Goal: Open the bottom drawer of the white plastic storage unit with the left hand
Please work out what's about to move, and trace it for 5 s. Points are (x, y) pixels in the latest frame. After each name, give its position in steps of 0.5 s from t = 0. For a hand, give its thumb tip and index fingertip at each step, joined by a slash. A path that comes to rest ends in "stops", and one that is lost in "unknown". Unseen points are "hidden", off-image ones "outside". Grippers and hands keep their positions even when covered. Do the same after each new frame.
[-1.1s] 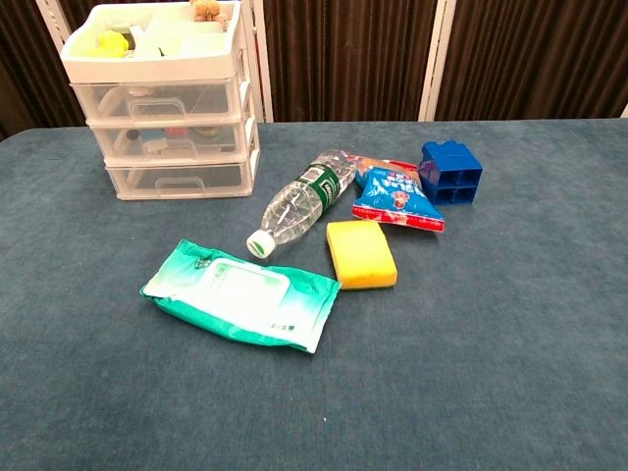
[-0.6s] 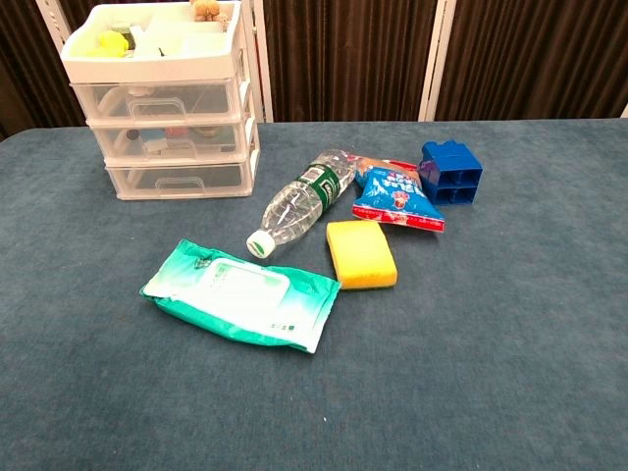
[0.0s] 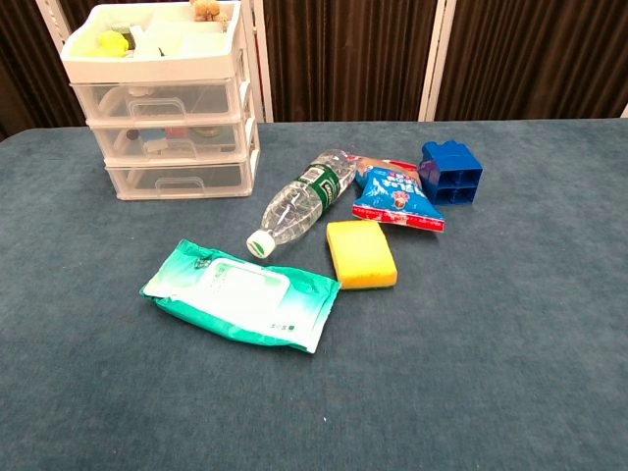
clear plastic drawer with binder clips: (174, 132) (174, 132) (174, 132) (174, 132) (174, 132) (174, 132) (174, 132) (176, 134) (176, 142) (176, 150) (176, 150)
left robot hand: outside outside (16, 169)/(53, 140) (109, 156)/(131, 140) (150, 156)/(162, 145) (170, 165)/(177, 154) (183, 164)/(190, 155) (195, 168)/(203, 161) (192, 177)/(207, 170) (167, 180)/(197, 174) (126, 163)/(162, 151)

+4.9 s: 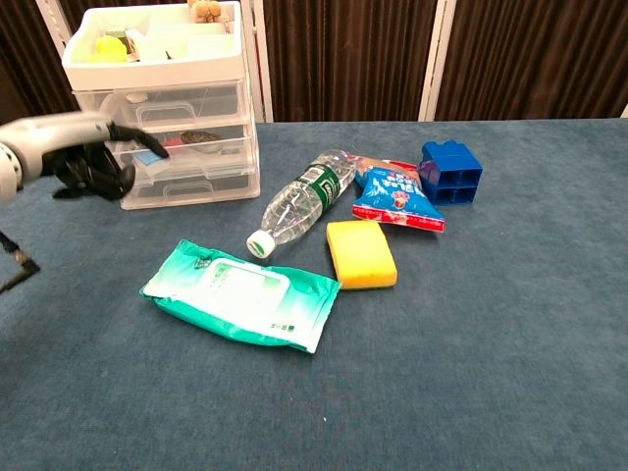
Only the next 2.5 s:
clear plastic drawer with binder clips: (176, 150) (176, 150) (176, 150) (173, 163) (173, 177) (173, 179)
left robot hand: (129, 169)/(167, 155) (113, 140)/(145, 134) (110, 159)/(139, 155) (102, 170)/(133, 179) (99, 184)/(133, 197) (80, 204)/(103, 132)

